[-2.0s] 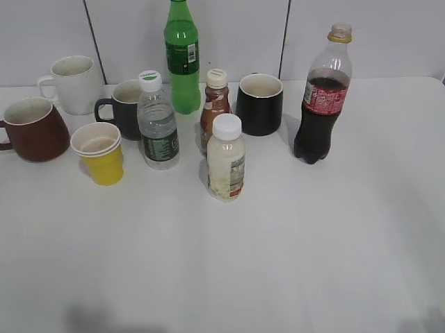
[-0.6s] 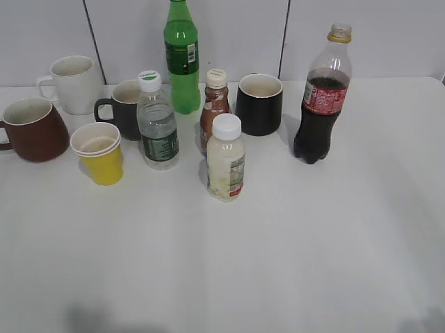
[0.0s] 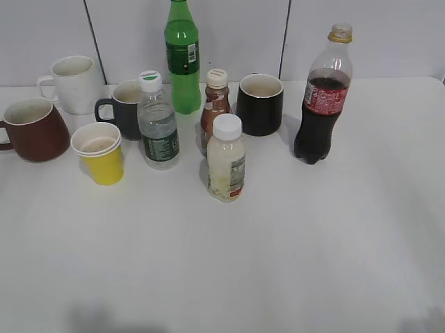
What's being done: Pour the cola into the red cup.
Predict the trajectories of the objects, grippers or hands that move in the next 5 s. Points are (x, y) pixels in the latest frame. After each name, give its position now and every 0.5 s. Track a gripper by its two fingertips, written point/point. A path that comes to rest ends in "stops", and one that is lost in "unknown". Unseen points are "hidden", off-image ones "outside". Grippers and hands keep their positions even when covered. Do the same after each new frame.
red mug: (34, 130) (34, 130) (34, 130) (34, 130) (34, 130) (34, 130) (32, 129) (31, 130) (21, 110) (11, 88) (7, 78)
robot's left gripper: outside outside outside outside outside outside/(2, 137) outside/(4, 128) outside outside outside outside
robot's right gripper: outside outside outside outside outside outside outside outside outside outside (352, 96)/(391, 86)

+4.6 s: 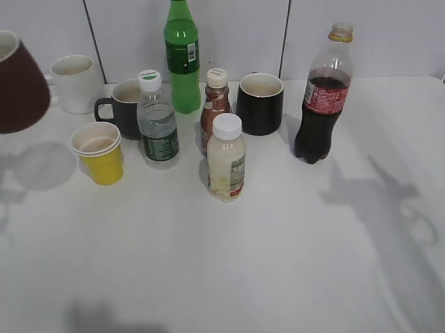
red mug: (8, 82) (7, 77) (8, 74) (16, 78) (60, 106) (163, 138) (249, 132) (266, 132) (266, 133) (225, 98) (170, 51)
cola bottle with red label: (323, 99) (323, 99) (322, 97) (322, 94) (345, 85) (369, 55) (369, 63) (366, 64) (366, 62) (357, 53) (346, 43)
robot's left gripper: outside outside outside outside (4, 75)/(8, 77) (121, 104)/(125, 107) (214, 98)/(217, 100) (227, 97)/(230, 100) (227, 99)/(230, 101) (231, 85)/(234, 87) (123, 33)/(127, 34)
robot's right gripper: outside (337, 120)/(378, 110) (312, 127)/(349, 119) (295, 105)/(325, 101) (323, 98)/(353, 86) (352, 78)/(379, 44) (355, 81)/(370, 41) (357, 73)/(364, 32) (358, 68)/(364, 27) (347, 85)/(365, 46) (310, 62)/(341, 41)

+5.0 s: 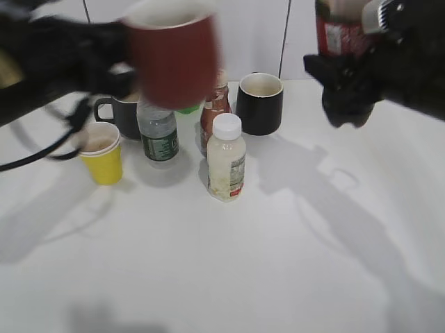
red mug: (170, 51) (84, 84) (37, 111) (48, 128) stops
cola bottle with red label: (346, 43) (343, 54) (341, 58) (341, 53) (342, 56) (345, 70) (345, 87) (344, 105) (343, 113) stops
robot's left gripper: (123, 33)/(127, 34) outside (12, 111)/(15, 112) (16, 123)/(20, 124) (8, 139)/(23, 140) outside/(18, 149) outside/(4, 140) outside/(2, 126) outside outside outside
robot's right gripper: (310, 62)/(341, 41) (303, 81)/(332, 70) (303, 76)/(332, 65) (303, 68)/(333, 57) (303, 70)/(332, 59) (312, 82)/(341, 76) (311, 105)/(339, 100) (310, 120)/(337, 115) (313, 113)/(350, 109) (342, 1)/outside (430, 14)/outside

